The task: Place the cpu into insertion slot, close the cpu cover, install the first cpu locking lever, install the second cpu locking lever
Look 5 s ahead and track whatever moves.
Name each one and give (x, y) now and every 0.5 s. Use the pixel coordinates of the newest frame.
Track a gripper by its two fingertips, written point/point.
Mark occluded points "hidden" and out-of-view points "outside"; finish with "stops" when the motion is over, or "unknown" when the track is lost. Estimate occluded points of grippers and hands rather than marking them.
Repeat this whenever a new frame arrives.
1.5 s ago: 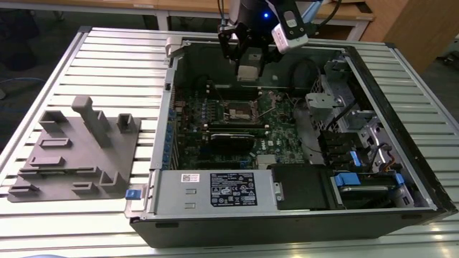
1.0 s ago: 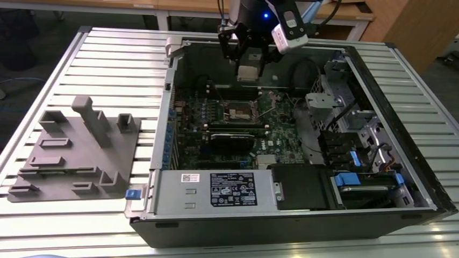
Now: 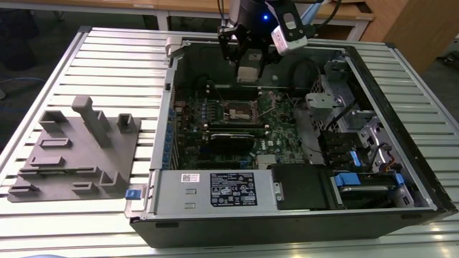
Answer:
silver cpu chip: (247, 75) (247, 75) (247, 77) (246, 79) (246, 82) (245, 84) (244, 87) (244, 90) (243, 92) stops
gripper: (257, 82)/(238, 81) (257, 82)/(238, 81) (257, 84)/(238, 83) (256, 86)/(237, 86) (255, 89)/(236, 88) (255, 91)/(236, 91) (254, 92)/(236, 92) (254, 95)/(235, 95) (253, 98)/(235, 98) stops

